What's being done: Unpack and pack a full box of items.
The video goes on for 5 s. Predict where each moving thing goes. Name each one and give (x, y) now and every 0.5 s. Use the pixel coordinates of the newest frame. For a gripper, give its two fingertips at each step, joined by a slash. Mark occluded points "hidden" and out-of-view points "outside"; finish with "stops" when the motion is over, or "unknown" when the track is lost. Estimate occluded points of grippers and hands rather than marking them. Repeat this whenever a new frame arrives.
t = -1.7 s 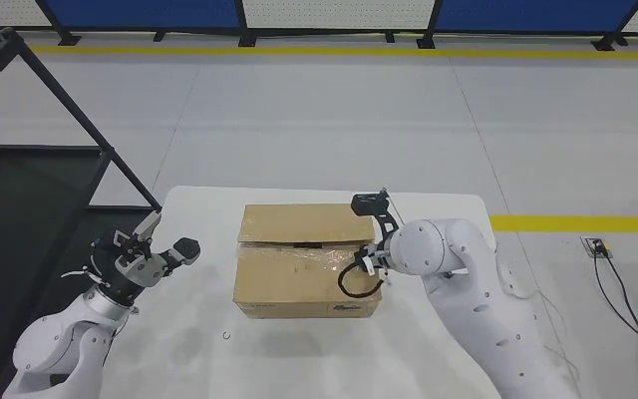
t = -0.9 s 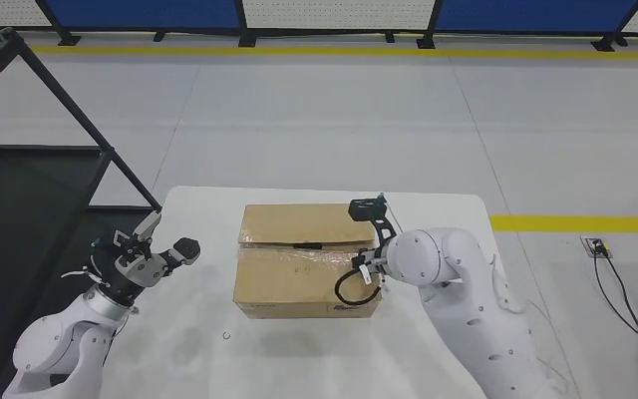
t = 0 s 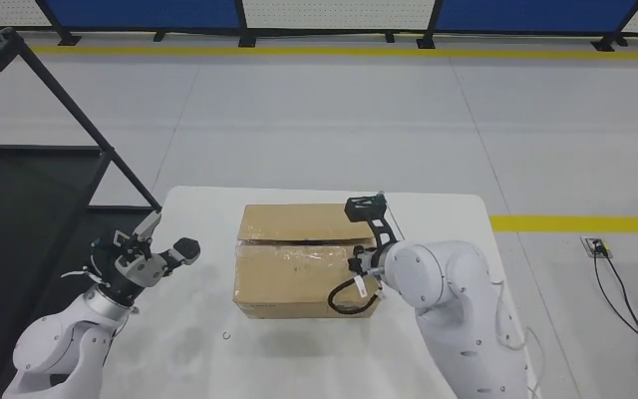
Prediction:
robot's left gripper: (197, 244)/(153, 211) (197, 244)/(153, 211) (197, 244)/(153, 211) (197, 244)/(153, 211) (197, 244)/(153, 211) (197, 244)/(153, 211) (197, 244)/(153, 211) (197, 244)/(153, 211) (197, 244)/(153, 211) (217, 243)/(187, 205) (207, 231)/(179, 192)
robot's right gripper: (353, 258)/(353, 258) (351, 258)/(362, 258) (353, 259)/(368, 260) (347, 256)/(365, 257) (353, 257)/(364, 257) (346, 260)/(369, 261) (343, 263)/(367, 265) (350, 261)/(355, 261) (359, 255)/(360, 255) (347, 254)/(347, 253) (321, 260)/(364, 243)

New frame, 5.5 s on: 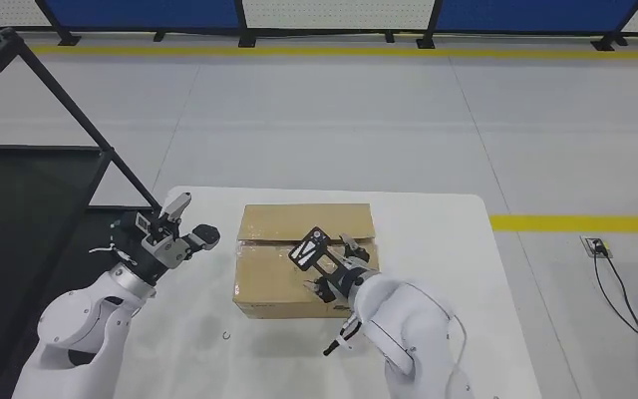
robot's right gripper: (304, 288)/(350, 237) (298, 279)/(341, 231) (307, 276)/(343, 234) (316, 254)/(327, 240) (315, 253)/(317, 251) (302, 269)/(312, 252) (301, 276)/(312, 257) (303, 269)/(313, 253) (309, 256)/(309, 256) (308, 259)/(308, 258) (296, 285)/(330, 240)

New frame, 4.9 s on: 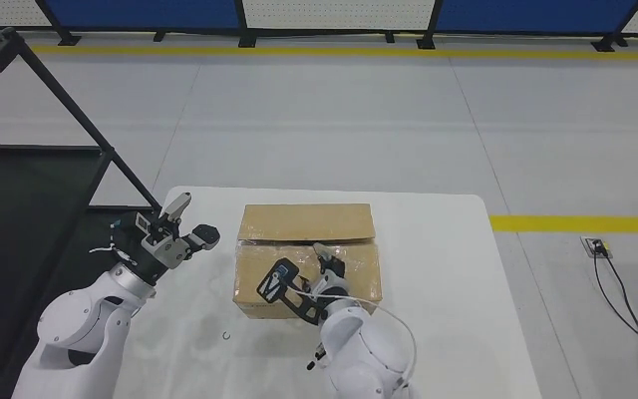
robot's left gripper: (215, 231)/(184, 192) (216, 232)/(185, 193) (217, 234)/(186, 194) (217, 235)/(185, 196) (214, 234)/(180, 196) (213, 232)/(177, 193) (213, 230)/(177, 190) (211, 231)/(174, 191) (208, 223)/(172, 186) (219, 223)/(190, 185) (227, 216)/(211, 179)
robot's right gripper: (298, 280)/(326, 242) (293, 285)/(328, 236) (302, 271)/(315, 251) (301, 270)/(313, 251) (301, 262)/(311, 248) (304, 264)/(315, 250) (287, 270)/(296, 253) (286, 266)/(295, 249) (286, 276)/(340, 235) (287, 268)/(347, 230) (285, 257)/(340, 229)

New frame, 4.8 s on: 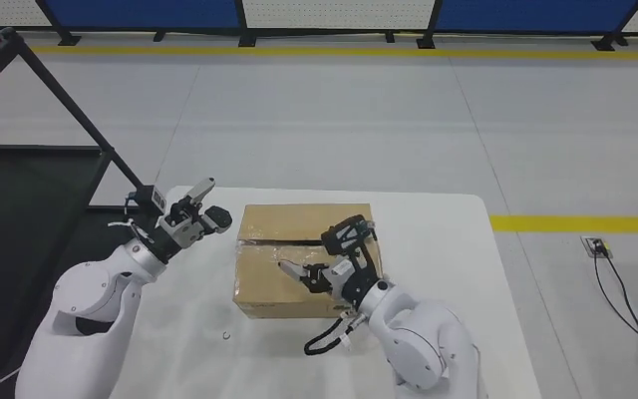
robot's left gripper: (227, 215)/(209, 178) (241, 212)/(232, 175) (249, 224)/(248, 187) (248, 230)/(236, 194) (252, 237)/(252, 202) (248, 236)/(244, 201) (245, 237)/(239, 202) (233, 235)/(220, 201) (200, 229)/(166, 201) (197, 235)/(161, 208) (205, 234)/(173, 206)
robot's right gripper: (277, 267)/(332, 232) (292, 220)/(334, 218) (295, 220)/(338, 229) (295, 224)/(338, 235) (288, 222)/(329, 232) (274, 234)/(305, 247) (279, 246)/(279, 246) (266, 249)/(267, 249) (243, 248)/(244, 248) (245, 242)/(246, 243) (270, 245)/(271, 246)

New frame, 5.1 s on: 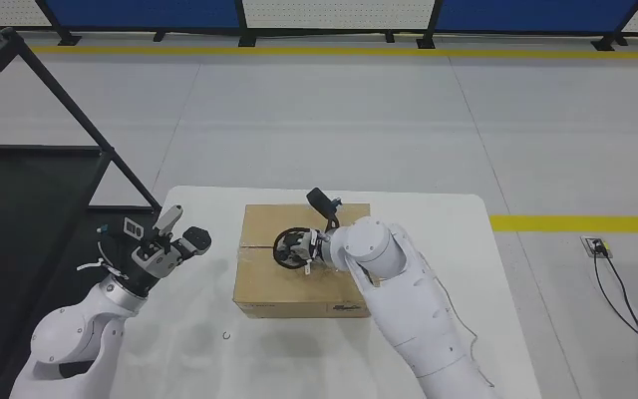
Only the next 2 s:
robot's left gripper: (206, 234)/(175, 206) (209, 234)/(179, 206) (213, 232)/(185, 204) (217, 229)/(190, 200) (205, 214)/(172, 184)
robot's right gripper: (276, 245)/(277, 245) (306, 243)/(307, 244) (331, 246)/(332, 247) (359, 249)/(361, 251) (398, 226)/(407, 255)

